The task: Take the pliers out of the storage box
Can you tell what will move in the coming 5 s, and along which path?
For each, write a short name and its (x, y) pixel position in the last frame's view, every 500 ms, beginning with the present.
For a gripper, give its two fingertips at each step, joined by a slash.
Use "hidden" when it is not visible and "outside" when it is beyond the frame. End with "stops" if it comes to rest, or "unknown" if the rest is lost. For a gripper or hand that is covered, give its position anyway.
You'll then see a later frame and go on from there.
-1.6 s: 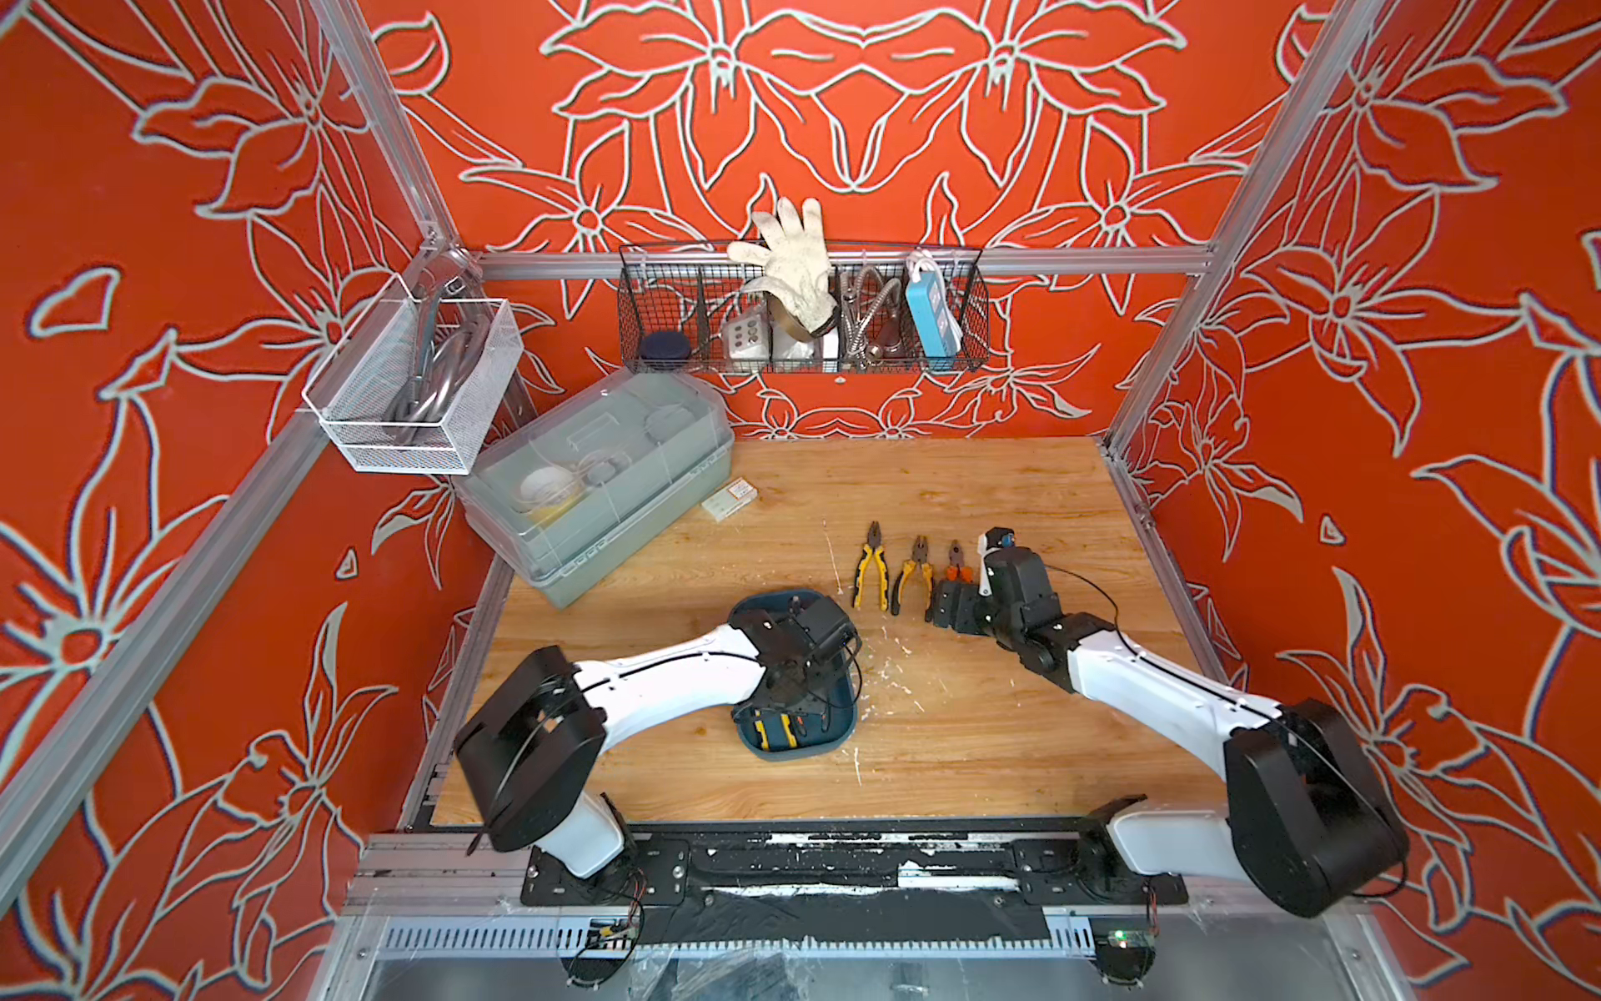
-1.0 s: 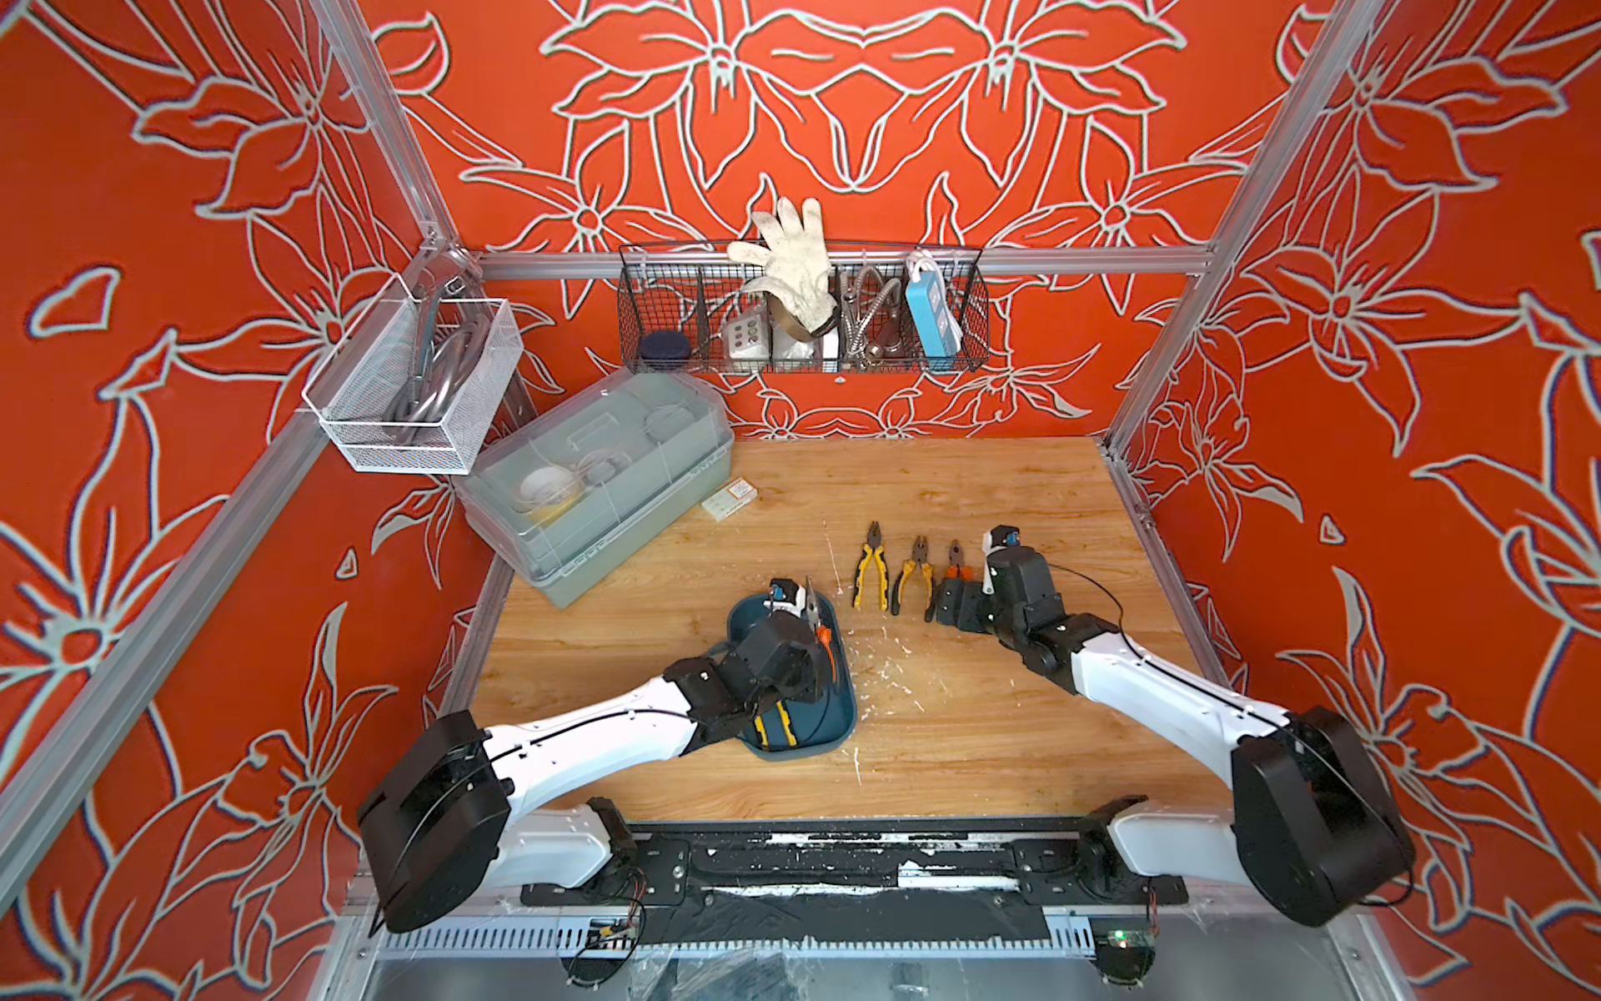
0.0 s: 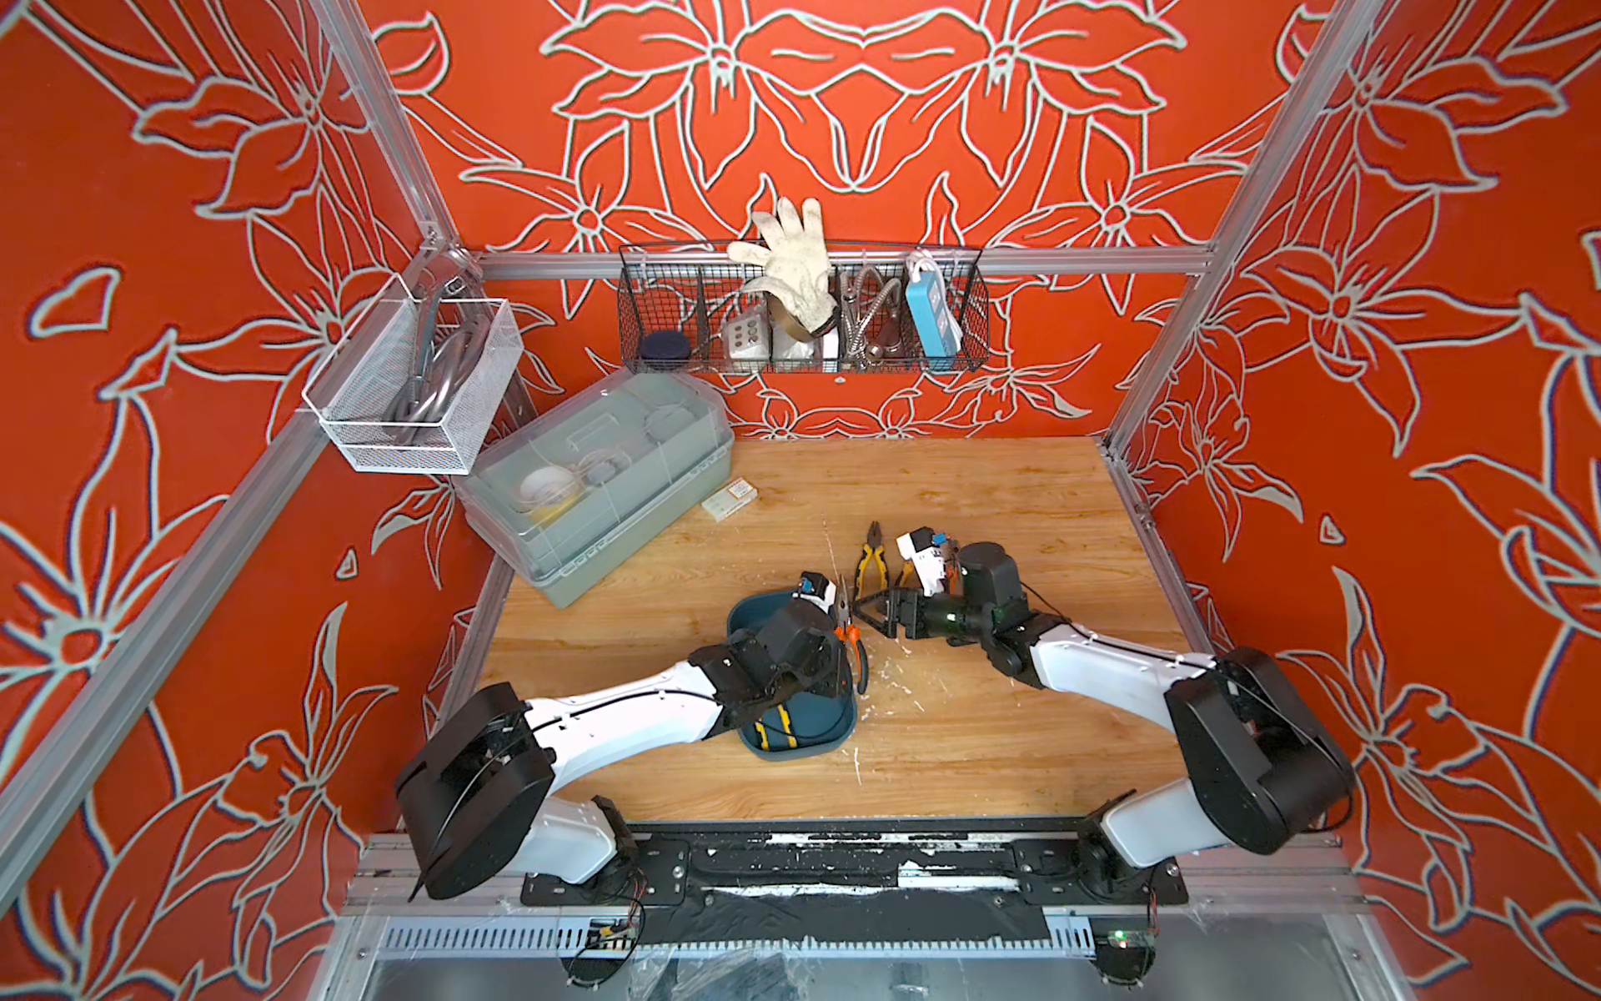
orange-handled pliers: (850, 646) (849, 646) (847, 646) (845, 646) (844, 647) (844, 646) (899, 619) (1011, 584) stops
robot's left gripper: (837, 651)/(843, 652) (833, 651)/(839, 652) (831, 651)/(837, 652) (829, 653)/(835, 654) (826, 653)/(832, 655) (805, 631)/(827, 634) (799, 627)/(821, 629) (804, 634)/(824, 636) stops
robot's right gripper: (852, 607)/(877, 607) (836, 618)/(855, 615) (830, 623)/(845, 619) (824, 625)/(833, 623) (823, 623)/(829, 622) (825, 623)/(828, 622) (899, 567)/(904, 568) (1014, 557)/(1020, 558) (991, 565)/(997, 567) stops

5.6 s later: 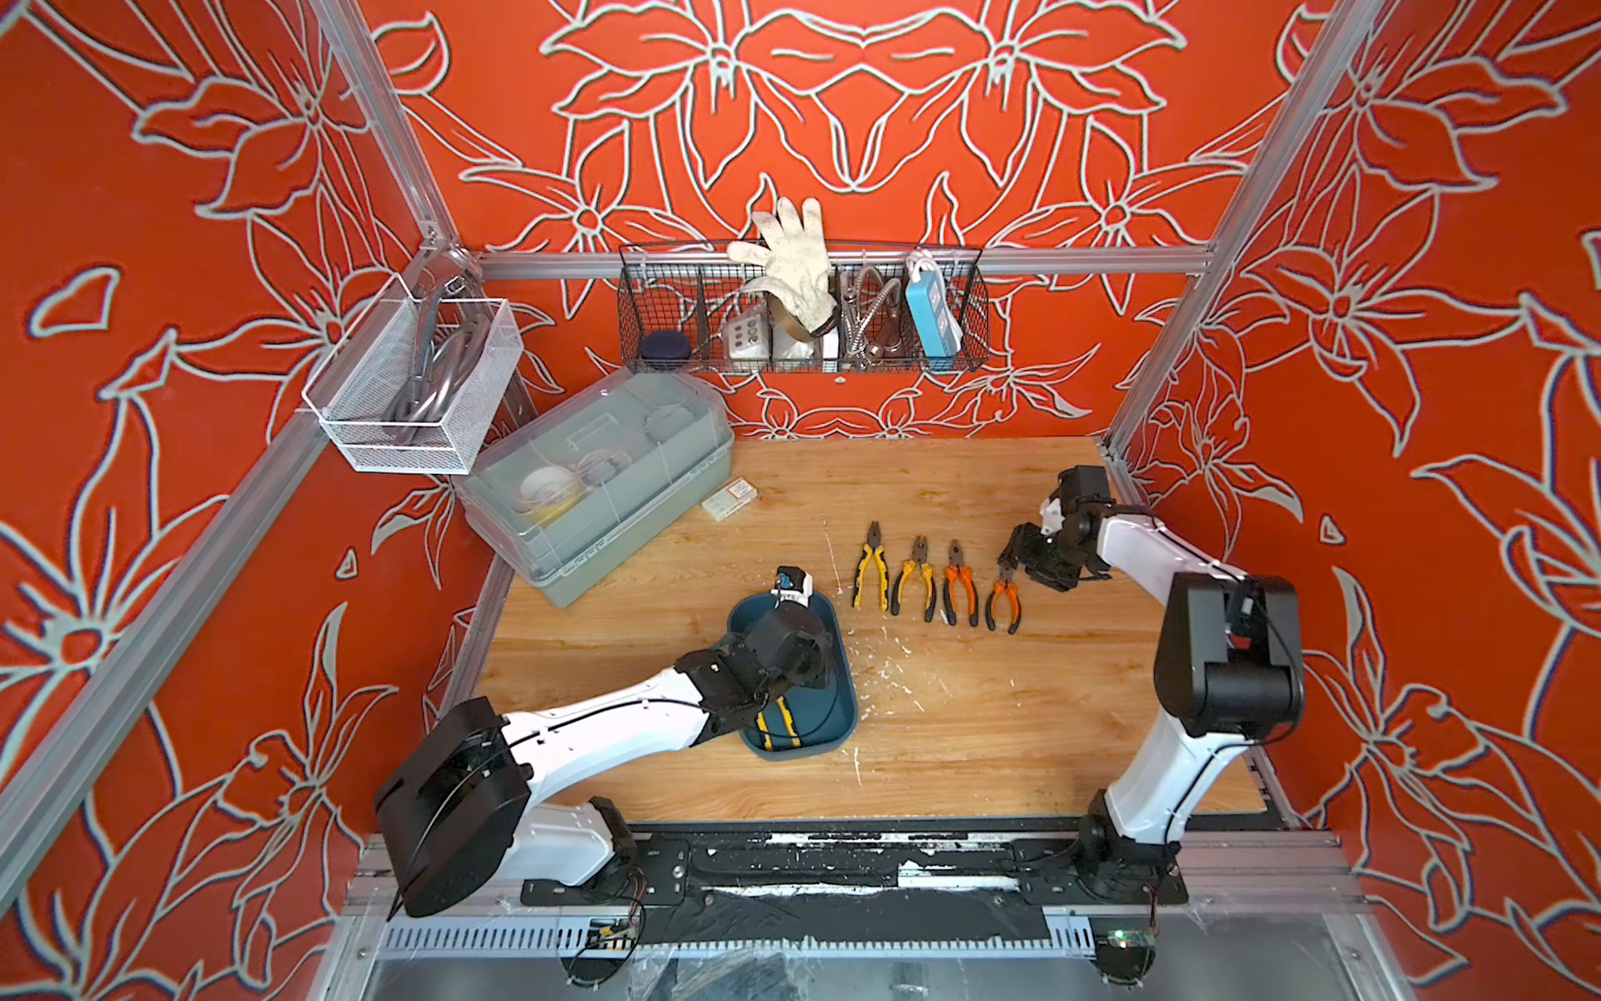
yellow and black pliers: (773, 706) (773, 706) (773, 706) (773, 706) (774, 706) (774, 704) (769, 701) (762, 694) (770, 678) (783, 662) (779, 668)
robot's left gripper: (811, 637)/(831, 640) (811, 639)/(832, 641) (800, 633)/(822, 636) (781, 662)/(807, 662) (771, 712)/(797, 709) (789, 711)/(798, 710) (785, 706)/(793, 705) (782, 700)/(789, 699) (780, 689)/(787, 689) (797, 685)/(804, 685) (795, 683)/(802, 683)
robot's right gripper: (1001, 560)/(1032, 575) (963, 594)/(998, 605) (930, 601)/(965, 606) (923, 595)/(957, 599) (921, 596)/(954, 600) (921, 596)/(953, 601) (920, 597)/(951, 601) (920, 597)/(951, 602) (883, 621)/(908, 630) (825, 638)/(851, 646) (777, 644)/(803, 651)

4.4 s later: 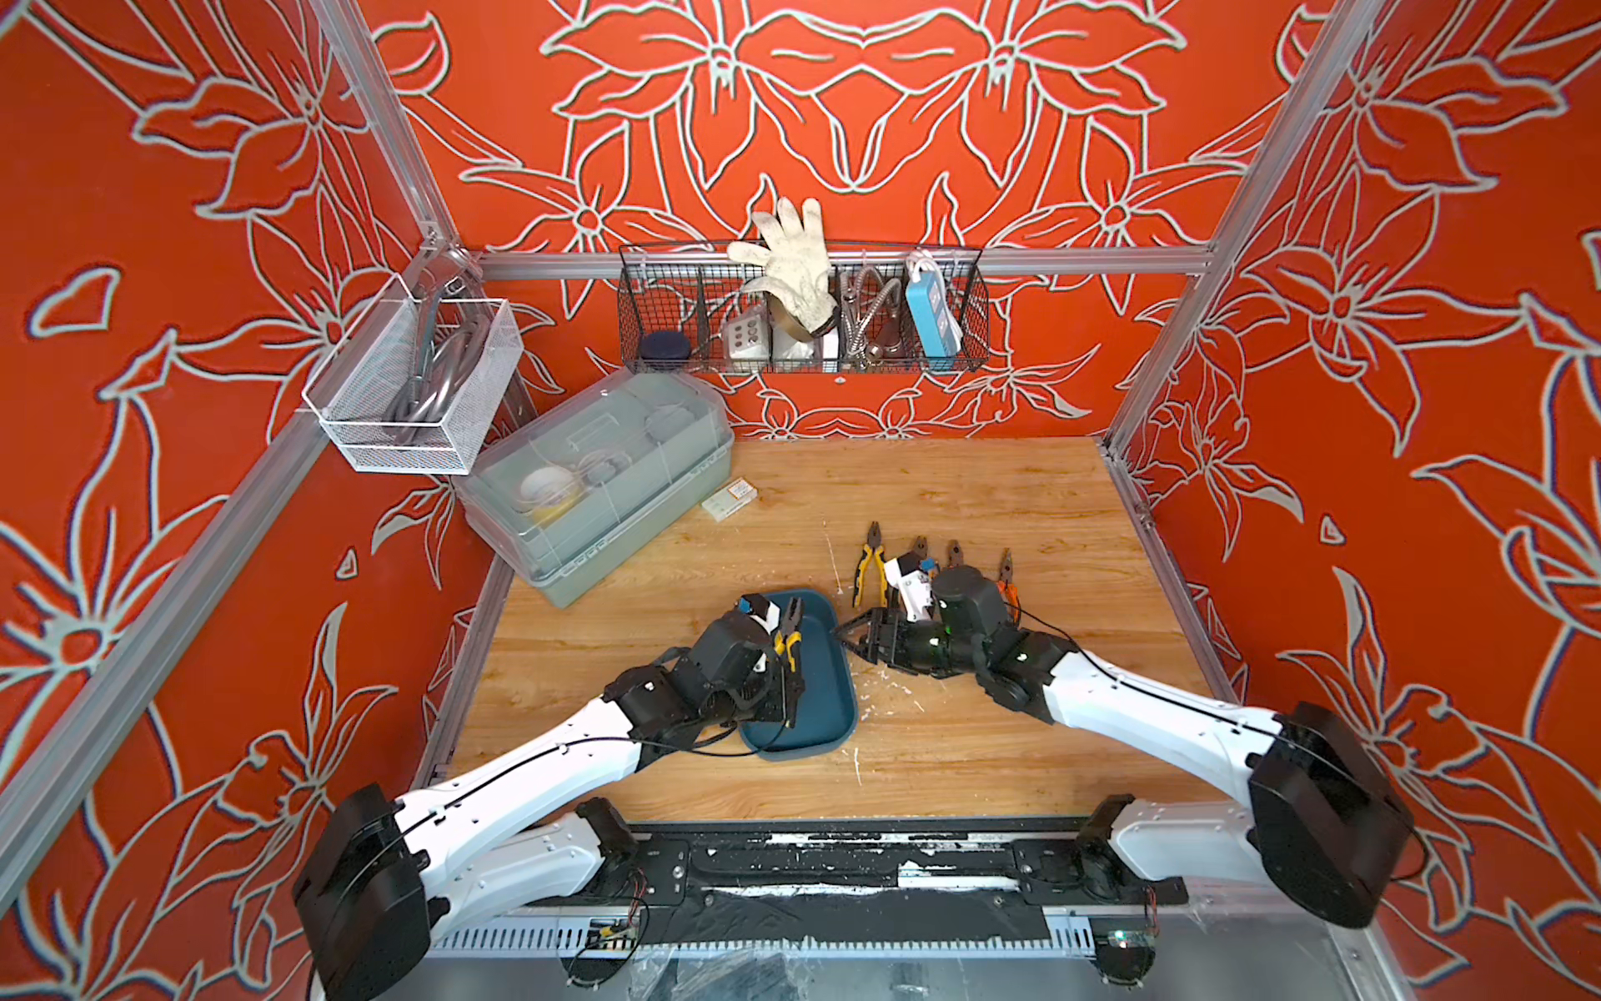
yellow and black pliers: (783, 661) (779, 667) (776, 673) (776, 674) (788, 681) (896, 624) (932, 663) (892, 661) (873, 661) stops
robot's left gripper: (795, 686)/(802, 686) (796, 685)/(803, 685) (789, 694)/(796, 695) (788, 696)/(795, 696) (776, 667)/(809, 670) (759, 630)/(792, 619) (749, 641)/(784, 633) (739, 643)/(775, 633) (727, 637)/(763, 626) stops
robot's right gripper: (833, 635)/(858, 644) (781, 644)/(807, 650) (771, 644)/(787, 649) (771, 642)/(776, 643) (784, 648)/(790, 651) (904, 588)/(911, 589) (916, 643)/(925, 644) (880, 637)/(887, 640) (865, 627)/(871, 631) (864, 629)/(874, 635) (874, 639)/(893, 647)

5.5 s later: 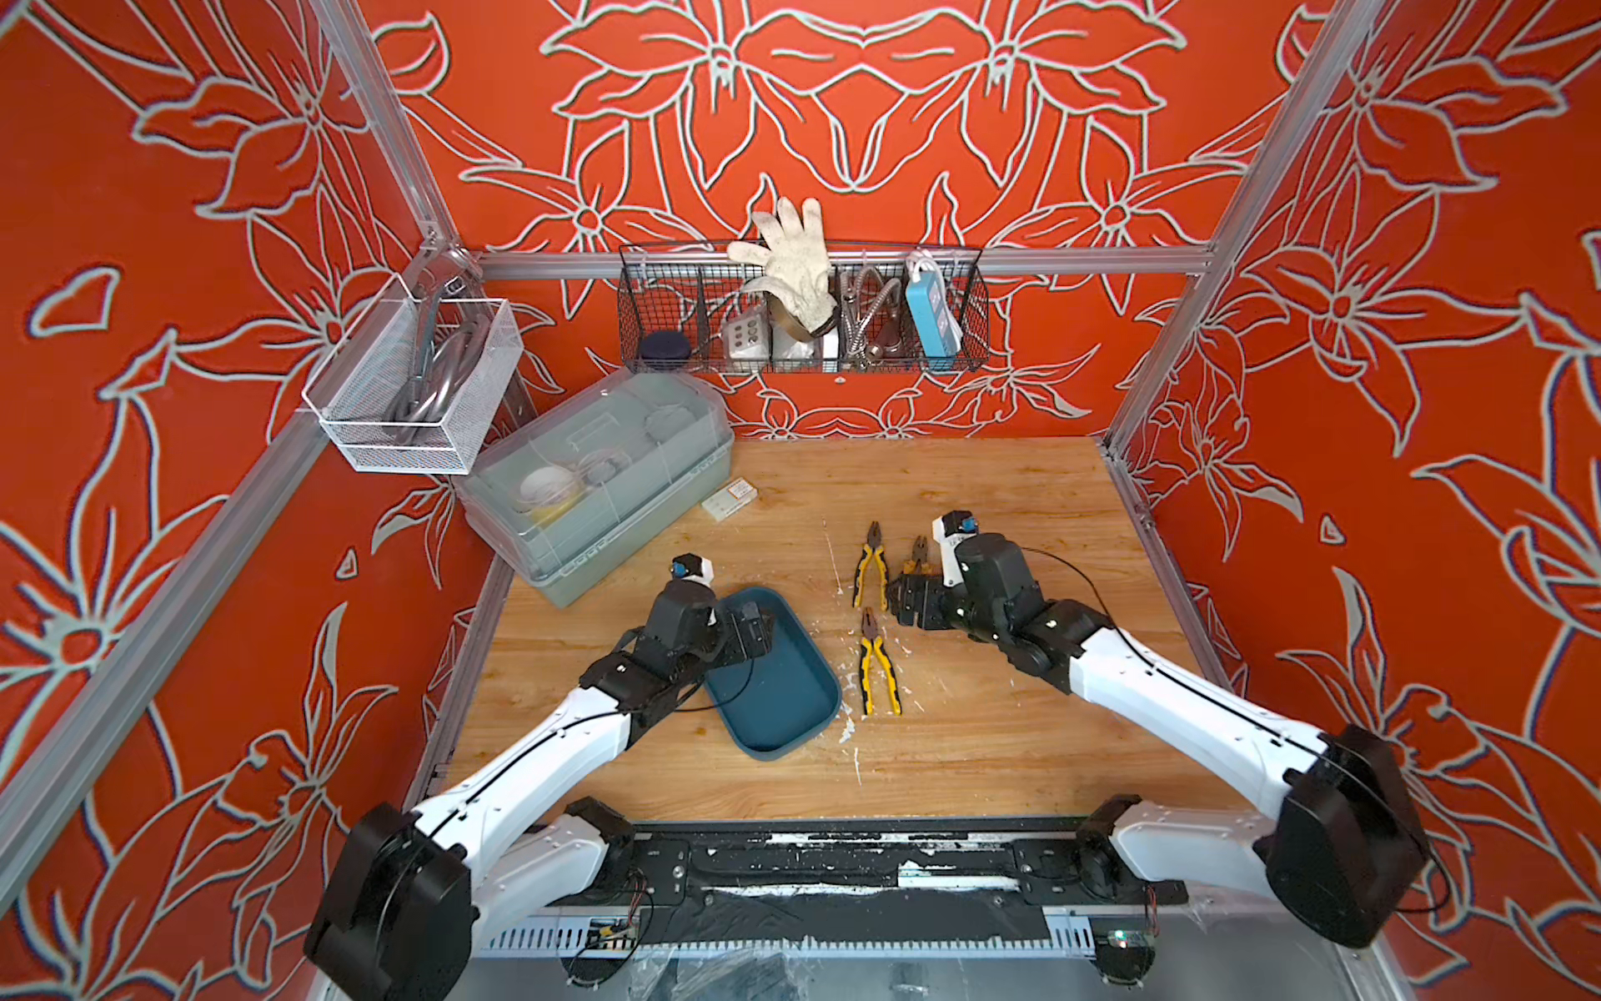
robot's left gripper: (716, 629)/(771, 616) (674, 640)/(730, 615) (694, 651)/(750, 629) (703, 636)/(758, 617) (675, 636)/(730, 613) (670, 624)/(727, 608) (672, 623)/(730, 609) (659, 596)/(723, 591) (656, 585)/(721, 595) (625, 601)/(686, 604) (612, 599)/(672, 592)
robot's right gripper: (888, 588)/(938, 587) (900, 630)/(960, 619) (831, 724)/(885, 698) (814, 725)/(869, 695) (928, 646)/(995, 618) (1030, 590)/(1100, 591) (1045, 578)/(1113, 585) (1039, 579)/(1106, 586) (1024, 586)/(1089, 586) stops

